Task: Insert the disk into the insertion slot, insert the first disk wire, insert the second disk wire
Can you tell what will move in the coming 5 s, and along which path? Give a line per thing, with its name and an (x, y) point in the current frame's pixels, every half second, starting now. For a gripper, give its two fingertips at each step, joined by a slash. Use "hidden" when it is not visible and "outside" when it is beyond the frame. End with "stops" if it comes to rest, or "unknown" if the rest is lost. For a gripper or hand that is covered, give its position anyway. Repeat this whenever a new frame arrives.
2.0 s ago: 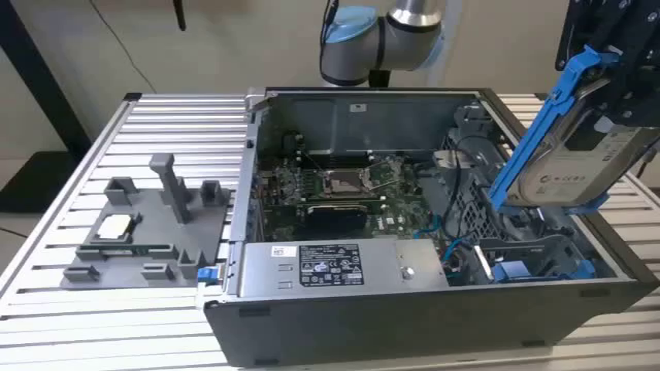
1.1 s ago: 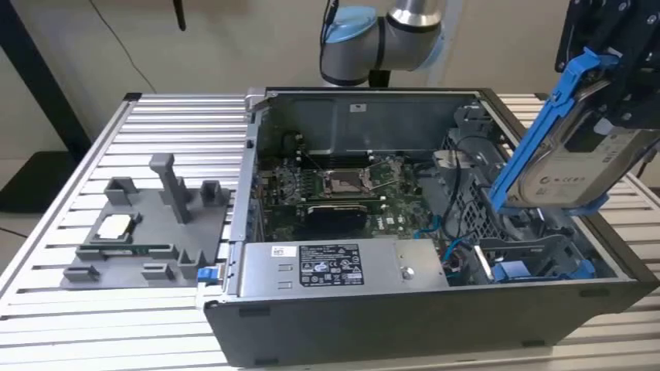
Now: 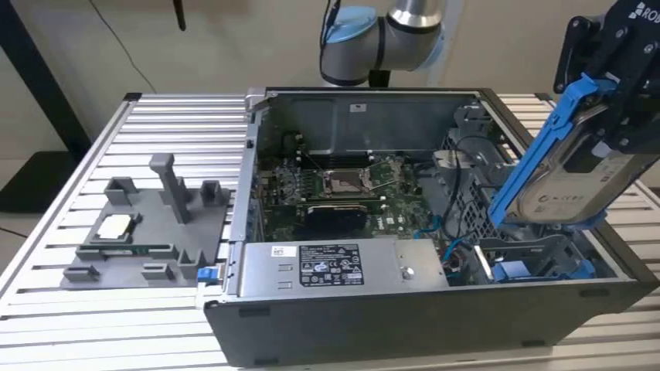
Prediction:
hard disk in blue caddy: (575, 165) (572, 173) (569, 180) (568, 186) (566, 189) (564, 190) (562, 195) (559, 199) (556, 204) (552, 209) (549, 212)
gripper: (559, 152)/(575, 168) (556, 160)/(571, 177) (554, 165)/(569, 183) (554, 170)/(569, 187) (554, 173)/(568, 190) (552, 174)/(567, 192) (549, 180)/(563, 197) (547, 185)/(561, 202) (545, 189)/(558, 206) (544, 193)/(556, 210) (541, 197)/(554, 214)

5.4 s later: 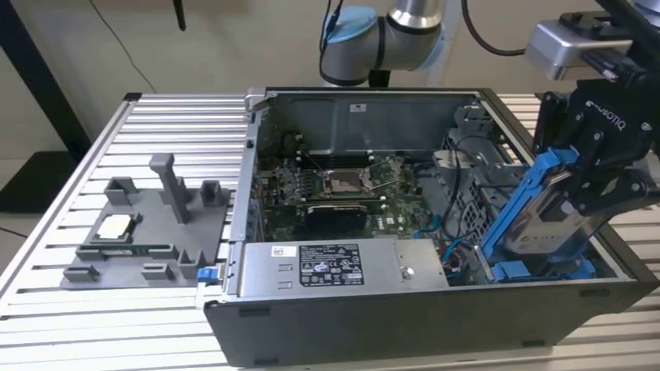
hard disk in blue caddy: (547, 215) (543, 221) (538, 227) (533, 237) (529, 246) (524, 255) (519, 265) stops
gripper: (539, 200)/(551, 217) (535, 206)/(546, 223) (531, 210)/(542, 227) (527, 213)/(538, 230) (525, 215)/(535, 232) (525, 214)/(536, 233) (525, 210)/(539, 233) (531, 202)/(546, 226) (533, 198)/(547, 221) (531, 188)/(544, 212) (531, 186)/(544, 210)

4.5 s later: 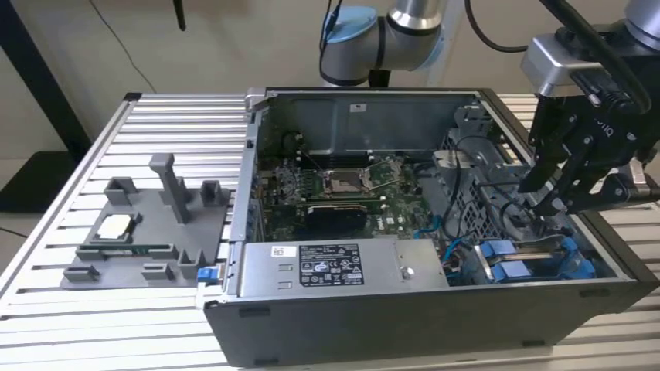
gripper: (531, 188)/(544, 212) (531, 186)/(544, 210) (532, 181)/(545, 205) (532, 180)/(545, 203) (531, 176)/(543, 199) (528, 175)/(540, 198) (525, 176)/(537, 199) (524, 178)/(535, 201) (524, 179)/(535, 201) (527, 185)/(532, 195) (527, 186)/(531, 193)

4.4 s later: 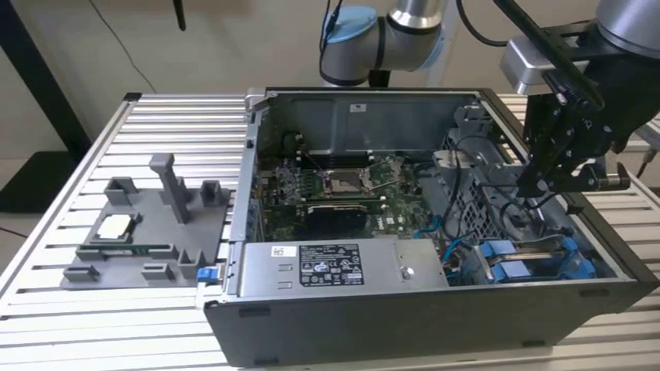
gripper: (526, 184)/(532, 195) (527, 186)/(531, 193) (528, 186)/(531, 193) (529, 187)/(532, 194) (529, 189)/(533, 196) (530, 190)/(533, 197) (530, 192)/(534, 199) (535, 199)/(539, 206) (538, 202)/(542, 209) (539, 206)/(543, 213) (539, 209)/(543, 216)

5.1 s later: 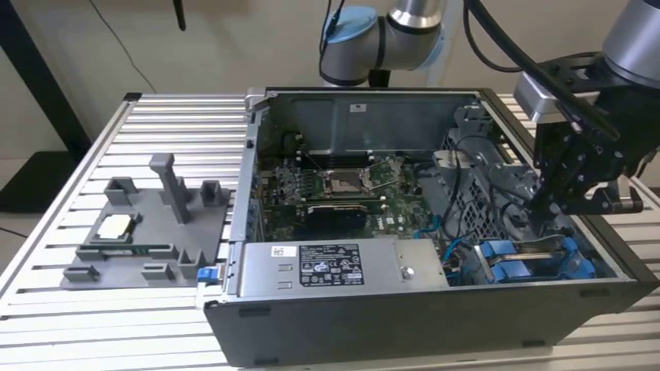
gripper: (539, 209)/(543, 216) (541, 210)/(545, 217) (543, 211)/(547, 218) (544, 213)/(549, 220) (545, 213)/(549, 220) (544, 215)/(548, 222) (542, 219)/(547, 226) (544, 223)/(549, 230) (548, 228)/(552, 235) (550, 232)/(554, 239) (549, 234)/(553, 241)

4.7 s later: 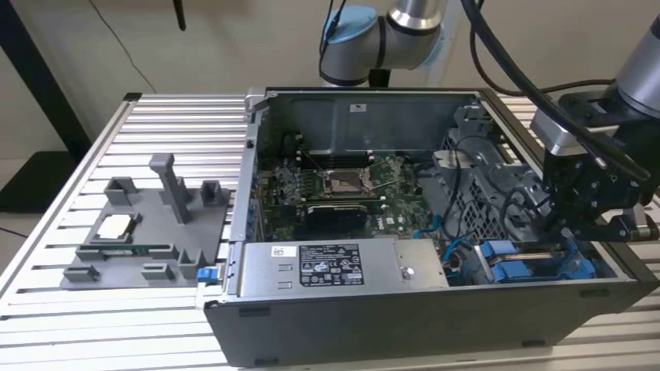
gripper: (549, 233)/(554, 240) (549, 234)/(553, 241) (549, 234)/(553, 241) (547, 233)/(552, 240) (547, 233)/(552, 240) (547, 234)/(552, 241) (546, 237)/(550, 244) (543, 240)/(548, 247) (546, 230)/(555, 243) (555, 219)/(564, 231) (560, 209)/(569, 222)

